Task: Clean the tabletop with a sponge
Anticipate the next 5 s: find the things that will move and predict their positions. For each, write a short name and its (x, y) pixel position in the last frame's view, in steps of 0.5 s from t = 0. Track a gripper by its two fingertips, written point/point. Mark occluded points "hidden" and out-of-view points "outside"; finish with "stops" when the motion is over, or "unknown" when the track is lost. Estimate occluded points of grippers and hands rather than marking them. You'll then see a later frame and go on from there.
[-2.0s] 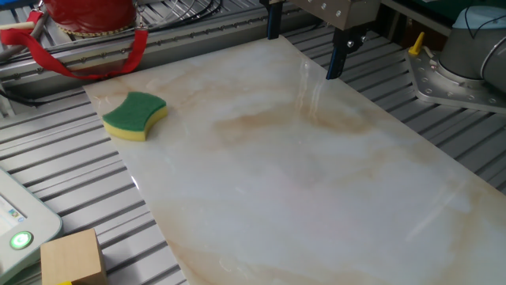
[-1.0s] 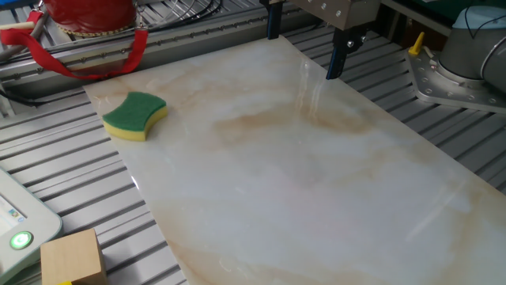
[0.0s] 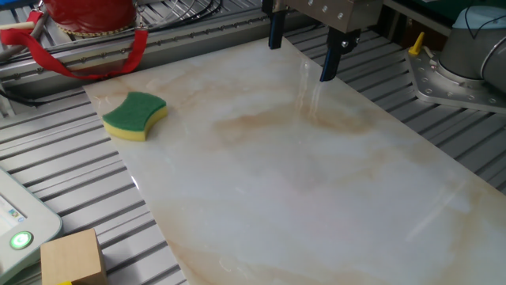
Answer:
robot gripper: (274, 48)/(327, 80) (282, 54)/(316, 74) (293, 60)/(307, 67) (297, 62)/(304, 65) (299, 60)/(306, 63) (302, 57)/(309, 60) (305, 56)/(312, 59) (311, 57)/(318, 60) stops

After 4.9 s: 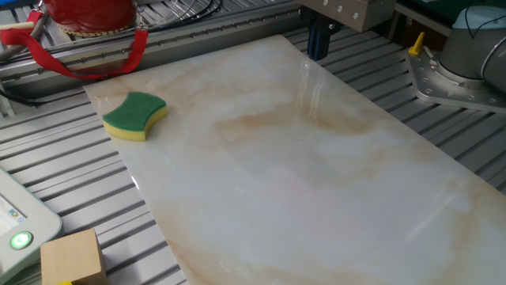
robot gripper: (311, 56)/(319, 59) (308, 58)/(315, 61) (302, 59)/(310, 62) (311, 66)/(319, 69) (316, 69)/(325, 72) (276, 91)/(284, 93) (213, 101)/(220, 102) (196, 95)/(204, 97) (183, 90)/(191, 93) (185, 92)/(192, 94) (161, 100)/(168, 101)

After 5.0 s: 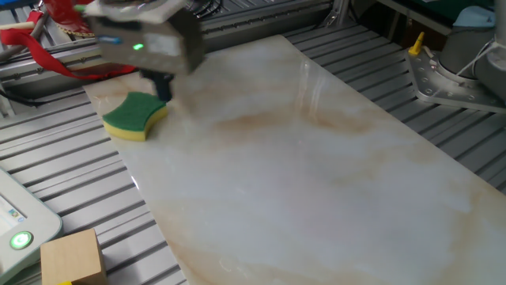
robot gripper: (161, 100)/(168, 101) (127, 103)/(145, 108) (100, 104)/(139, 114) (105, 104)/(150, 117) (117, 104)/(163, 117) (117, 106)/(164, 120) (115, 108)/(162, 122) (116, 109)/(160, 123) (119, 110)/(158, 123) (122, 111)/(155, 123) (124, 111)/(154, 123)

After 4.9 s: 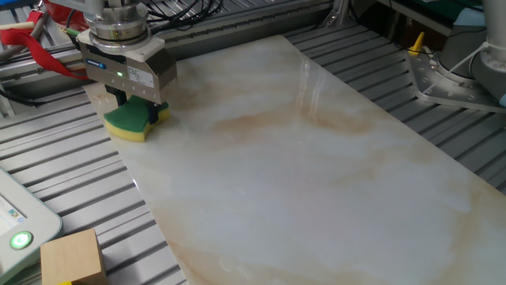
green and yellow sponge: (137, 117) (138, 115) (139, 113) (140, 113) (138, 120) (141, 135) (144, 145) (147, 154) (153, 165) (158, 173) (161, 177)
robot gripper: (124, 112)/(153, 123) (126, 109)/(155, 121) (127, 106)/(156, 119) (129, 105)/(157, 119) (127, 110)/(153, 126) (130, 123)/(156, 139) (133, 133)/(159, 150) (137, 142)/(162, 160) (142, 151)/(168, 171) (147, 159)/(173, 179) (150, 163)/(176, 183)

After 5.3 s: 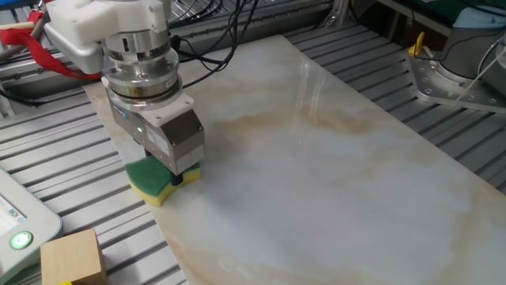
green and yellow sponge: (162, 179) (164, 180) (167, 184) (170, 188) (173, 190) (173, 191) (168, 191) (161, 192) (160, 194) (165, 196) (168, 196)
robot gripper: (151, 165)/(177, 185) (153, 166)/(179, 187) (156, 169)/(182, 190) (159, 173)/(185, 194) (162, 175)/(188, 197) (162, 176)/(188, 198) (157, 175)/(183, 197) (150, 176)/(176, 198) (149, 178)/(175, 200) (155, 180)/(180, 203) (157, 180)/(183, 203)

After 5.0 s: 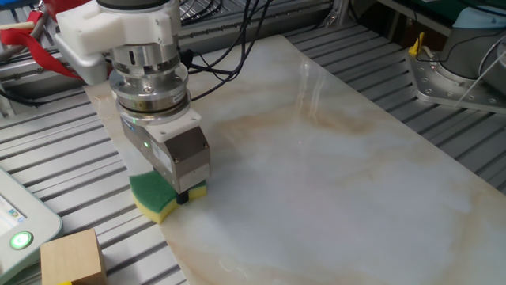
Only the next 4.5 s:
green and yellow sponge: (168, 196) (170, 196) (172, 197) (172, 197) (172, 196) (167, 195) (160, 195) (155, 195) (155, 195) (159, 192)
robot gripper: (157, 180)/(183, 203) (159, 181)/(185, 204) (161, 182)/(187, 206) (162, 182)/(187, 206) (162, 181)/(187, 204) (157, 180)/(182, 203) (149, 180)/(176, 203) (144, 180)/(173, 203) (144, 180)/(173, 203) (148, 177)/(176, 200)

